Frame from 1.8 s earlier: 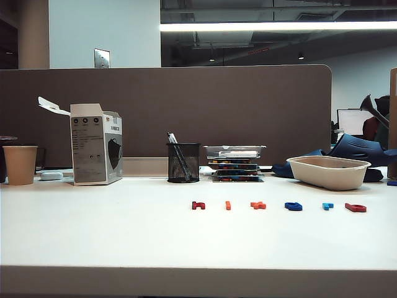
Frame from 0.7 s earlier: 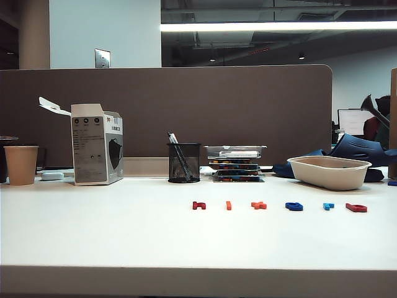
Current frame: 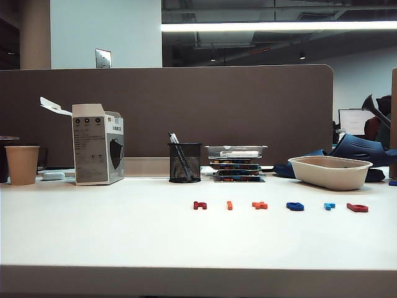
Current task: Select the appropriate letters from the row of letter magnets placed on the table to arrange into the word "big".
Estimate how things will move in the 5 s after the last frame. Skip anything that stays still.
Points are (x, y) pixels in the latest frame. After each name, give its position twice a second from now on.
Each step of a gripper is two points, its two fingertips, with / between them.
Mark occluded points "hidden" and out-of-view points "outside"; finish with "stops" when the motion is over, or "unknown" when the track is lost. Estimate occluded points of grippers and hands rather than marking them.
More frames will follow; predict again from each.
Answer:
robot's right gripper: outside outside outside outside outside (354, 125)/(388, 127) (336, 184)/(372, 185) (338, 204)/(374, 203) (341, 211)/(376, 212) (346, 211)/(373, 212) (350, 211)/(369, 212)

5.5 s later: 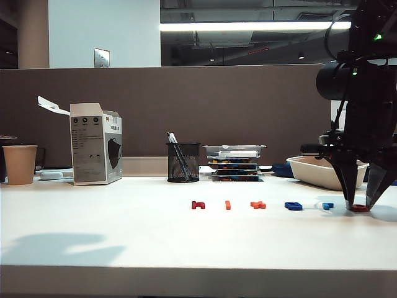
red letter b magnet: (359, 208) (360, 209) (362, 206) (364, 199) (321, 196) (279, 201) (266, 218) (255, 226) (250, 227) (246, 227) (246, 227)
robot's right gripper: (351, 211)/(369, 212) (353, 212)/(367, 212) (357, 213)/(372, 214) (361, 203)/(375, 204) (317, 199)/(332, 200) (265, 198)/(280, 200) (256, 219)/(272, 221) (245, 228)/(261, 231) (237, 227)/(265, 232) (232, 224)/(274, 231) (210, 180)/(244, 188)

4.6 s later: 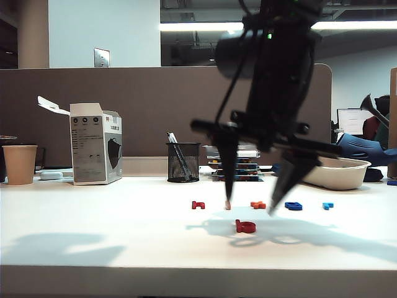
orange letter i magnet: (228, 206) (228, 206) (228, 206) (228, 206) (233, 206) (236, 206) (236, 206) (255, 201) (281, 198) (277, 223) (275, 226)
robot's right gripper: (227, 208)/(268, 217) (213, 189)/(246, 196) (210, 202)/(241, 209) (214, 205)/(237, 210) (220, 208)/(242, 211) (227, 213)/(240, 215) (234, 213)/(237, 213) (249, 198)/(252, 199) (278, 201)/(282, 201) (270, 228)/(274, 228) (268, 231)/(278, 232)

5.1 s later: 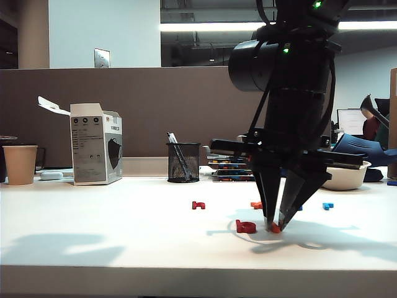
dark blue letter g magnet: (293, 206) (293, 206) (293, 206) (293, 206) (293, 206) (293, 206) (296, 206) (295, 206) (295, 206) (295, 206) (302, 204)
robot's right gripper: (269, 232)/(280, 233) (274, 224)/(292, 226) (290, 204)/(296, 205) (287, 172)/(302, 175) (274, 193)/(299, 197) (281, 204)/(306, 205) (283, 207)/(305, 209) (285, 208)/(302, 209) (287, 208)/(300, 209) (286, 208)/(299, 209) (293, 205)/(307, 206)

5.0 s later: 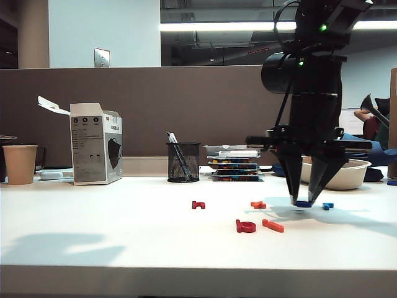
dark blue letter g magnet: (303, 204) (306, 185) (326, 206) (317, 228) (315, 228) stops
robot's right gripper: (294, 205)/(308, 205) (297, 186)/(311, 187) (314, 207)/(331, 208) (305, 227)/(321, 228) (300, 230)/(326, 232) (292, 199)/(319, 202) (292, 192)/(294, 193) (286, 204)/(288, 205) (280, 226)/(282, 226) (279, 227)/(281, 227) (275, 227)/(276, 227)

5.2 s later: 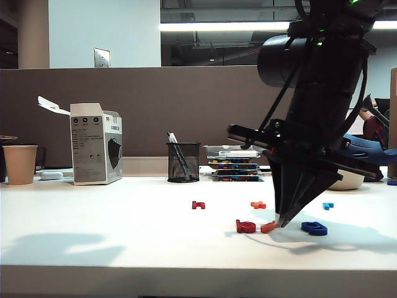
robot's right gripper: (277, 227)/(279, 227) (274, 223)/(275, 223) (280, 221)/(282, 221) (281, 118)/(282, 118) outside outside outside outside outside outside outside

